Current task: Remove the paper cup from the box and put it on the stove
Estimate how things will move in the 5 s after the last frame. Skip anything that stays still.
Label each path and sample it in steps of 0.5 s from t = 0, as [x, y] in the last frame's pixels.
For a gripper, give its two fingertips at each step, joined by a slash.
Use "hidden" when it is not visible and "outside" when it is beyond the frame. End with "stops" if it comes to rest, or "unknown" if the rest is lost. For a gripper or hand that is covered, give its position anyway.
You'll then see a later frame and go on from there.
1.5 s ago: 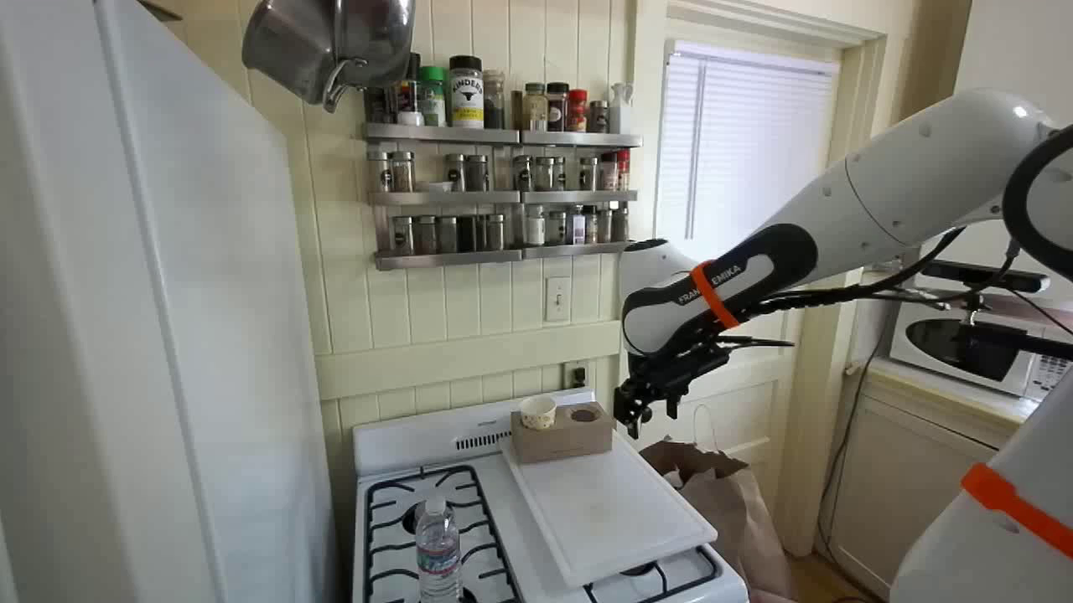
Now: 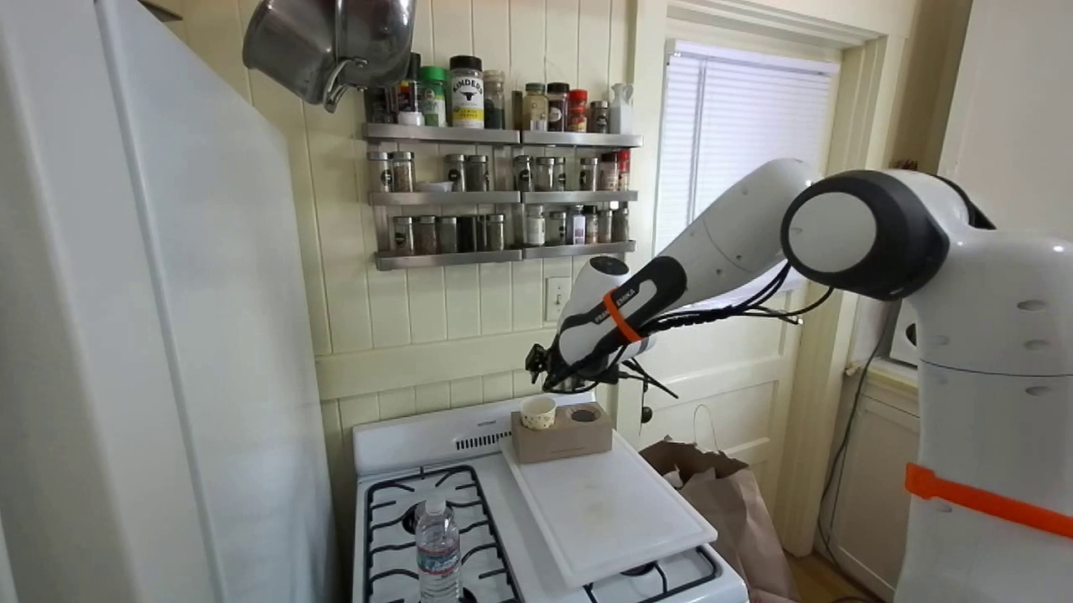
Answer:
patterned paper cup: [538, 424] [538, 424] [531, 422] [524, 419] [526, 414] [540, 411] [562, 412] [513, 438] [455, 442] [449, 444] [443, 451]
brown cardboard box: [562, 432] [562, 432] [554, 431] [546, 433] [541, 442] stops
gripper: [571, 387]/[534, 382] [562, 403]/[531, 394] [552, 410]/[542, 407] [539, 406]/[538, 406] [545, 409]/[544, 409] [553, 385]/[552, 384] [582, 386]/[581, 386] [533, 417]/[532, 417] [467, 421]/[466, 422] [466, 421]/[465, 421] [455, 439]/[454, 439]

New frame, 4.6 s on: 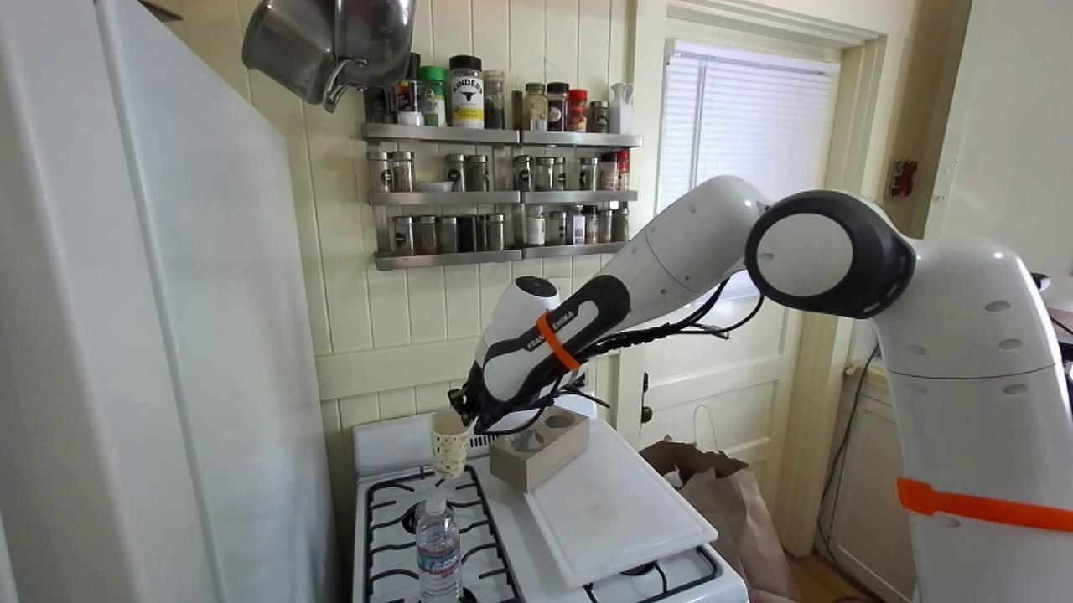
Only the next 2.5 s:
patterned paper cup: [449, 444] [441, 453] [433, 463] [427, 470] [424, 474] [422, 477]
gripper: [466, 423]/[465, 423] [448, 444]/[447, 444] [436, 447]/[435, 447] [448, 450]/[447, 451] [445, 460]/[443, 460] [440, 455]/[415, 463]

